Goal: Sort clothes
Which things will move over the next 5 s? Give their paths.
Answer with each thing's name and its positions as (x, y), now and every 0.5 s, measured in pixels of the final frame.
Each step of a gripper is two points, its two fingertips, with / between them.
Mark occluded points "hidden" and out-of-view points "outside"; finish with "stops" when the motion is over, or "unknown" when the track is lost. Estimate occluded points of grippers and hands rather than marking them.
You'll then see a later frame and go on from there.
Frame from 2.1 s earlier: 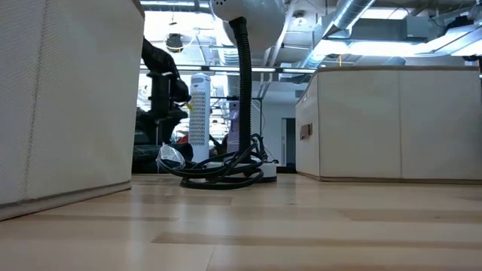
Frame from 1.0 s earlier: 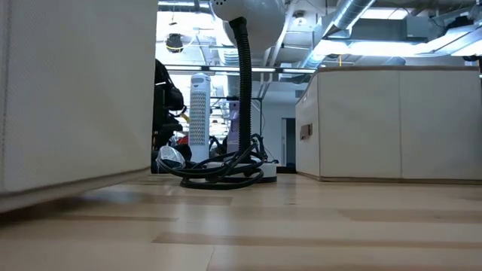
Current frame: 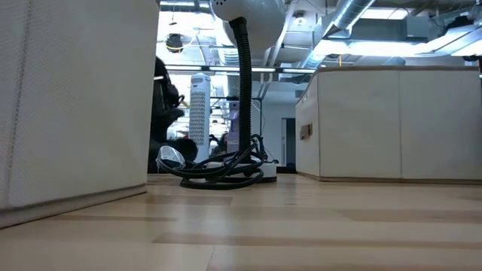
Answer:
dark green garment: (164, 154) (176, 139) (184, 111) (179, 36) (170, 11) hidden hidden hidden hidden hidden hidden
left gripper: (146, 155)/(151, 155) (157, 128)/(161, 128) (164, 80)/(169, 80) (173, 4)/(178, 4) outside outside outside outside outside outside outside

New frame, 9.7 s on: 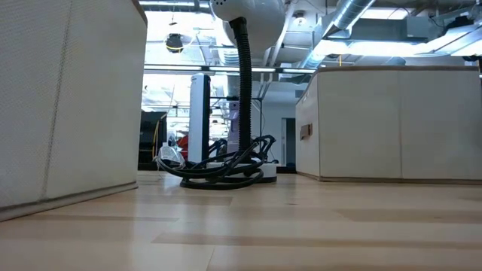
black garment: hidden hidden hidden hidden hidden hidden (457, 48) (398, 77) (350, 17) hidden hidden

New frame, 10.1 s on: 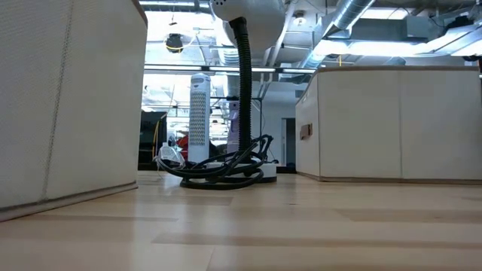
right gripper: outside outside outside (395, 31)/(395, 35) (411, 36)/(411, 40) (412, 41)/(413, 45) stops

